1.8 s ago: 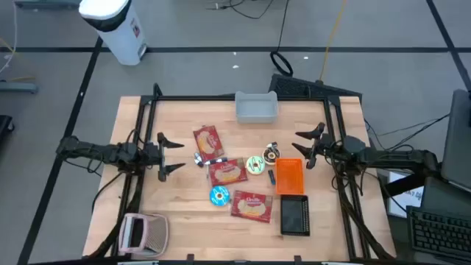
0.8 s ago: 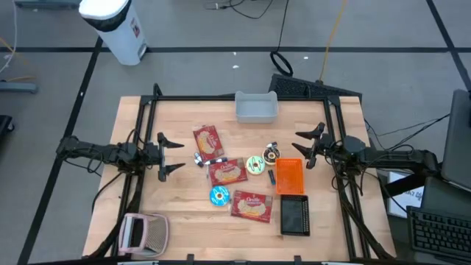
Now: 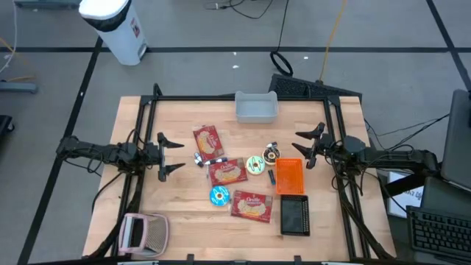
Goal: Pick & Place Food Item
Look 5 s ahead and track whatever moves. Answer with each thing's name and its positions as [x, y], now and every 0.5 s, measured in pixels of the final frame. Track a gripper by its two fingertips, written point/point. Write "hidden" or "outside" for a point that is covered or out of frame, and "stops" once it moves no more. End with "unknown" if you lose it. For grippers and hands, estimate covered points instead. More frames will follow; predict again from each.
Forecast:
red popcorn packet: [208, 143] [208, 143] [208, 143] [208, 143] [208, 143] [208, 143] [208, 143] [209, 143] [209, 142] [211, 135] [223, 117]
robot's left gripper: [185, 147]/[186, 164] [185, 147]/[186, 164] [185, 147]/[186, 164] [182, 141]/[181, 156] [178, 129]/[180, 137] [187, 133]/[196, 135] [194, 133]/[205, 133] [198, 130]/[210, 130] [199, 130]/[205, 131] [207, 117]/[208, 117] [218, 99]/[218, 99]

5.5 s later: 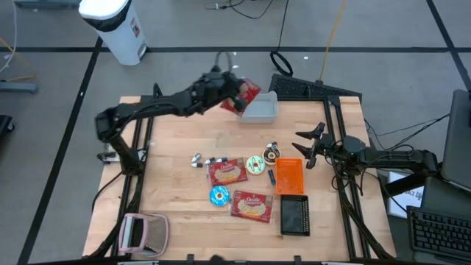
red popcorn packet: [241, 96] [255, 96] [258, 104] [262, 104] [259, 106] [257, 108] stops
robot's left gripper: [245, 79]/[245, 79] [263, 87]/[263, 87] [267, 99]/[267, 99] [267, 97]/[267, 102] [265, 92]/[266, 101] [254, 123]/[255, 132] [234, 159]/[234, 168] [216, 173]/[217, 180] [215, 170]/[216, 178] [214, 174]/[215, 179] [215, 172]/[215, 172]

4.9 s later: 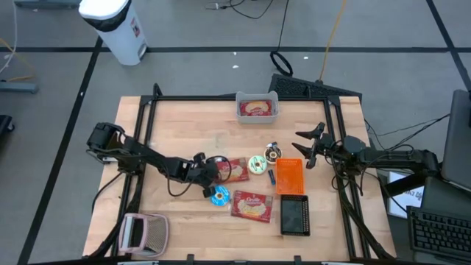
red popcorn packet: [230, 171] [233, 165] [240, 148] [244, 124] [247, 103] [255, 93] [264, 96] [260, 99] [258, 100] stops
robot's left gripper: [215, 174]/[215, 174] [224, 165]/[224, 165] [233, 148]/[233, 148] [236, 117]/[236, 117] [232, 100]/[232, 100] [243, 91]/[243, 91] [256, 91]/[256, 91] [252, 95]/[252, 95] stops

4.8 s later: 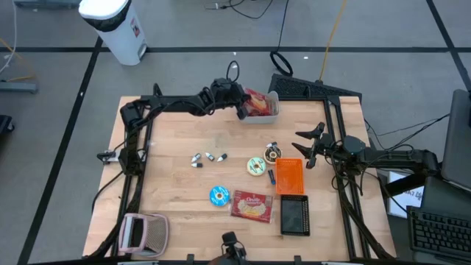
robot's left gripper: [250, 96]/[250, 96] [250, 99]/[250, 99] [249, 101]/[249, 101] [248, 103]/[248, 103] [248, 96]/[252, 104] [249, 106]/[253, 119] [245, 169]/[243, 184] [243, 185]/[243, 199] [240, 189]/[241, 201] stops

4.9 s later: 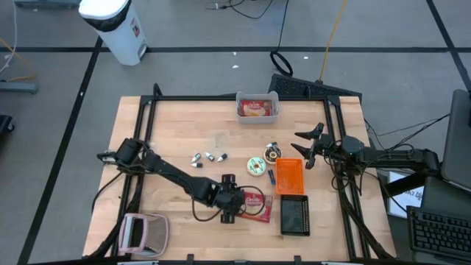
red popcorn packet: [252, 206] [256, 208] [257, 208] [254, 206] [249, 201] [247, 199] [247, 199] [247, 199] [249, 177] [251, 155] [253, 133]
robot's left gripper: [240, 192]/[240, 205] [241, 197]/[241, 209] [240, 202]/[240, 205] [240, 203]/[240, 203] [241, 192]/[241, 192] [241, 198]/[241, 200] [232, 196]/[230, 207] [235, 200]/[233, 207] [236, 199]/[235, 201] [239, 183]/[240, 184] [240, 136]/[240, 137]

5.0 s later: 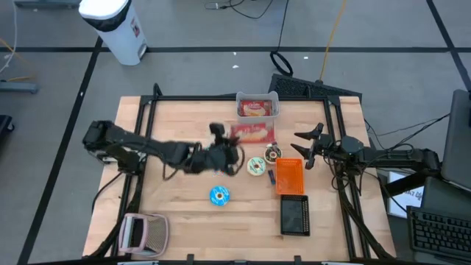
red popcorn packet: [253, 133] [257, 120] [261, 107] stops
robot's left gripper: [240, 136]/[240, 137] [248, 106]/[249, 107] [251, 107]/[251, 108] [250, 107]/[250, 110] [249, 105]/[249, 109] [248, 105]/[249, 109] [244, 94]/[249, 104] [249, 94]/[255, 108] [231, 106]/[237, 122] [193, 145]/[200, 156] [197, 160]/[201, 172]

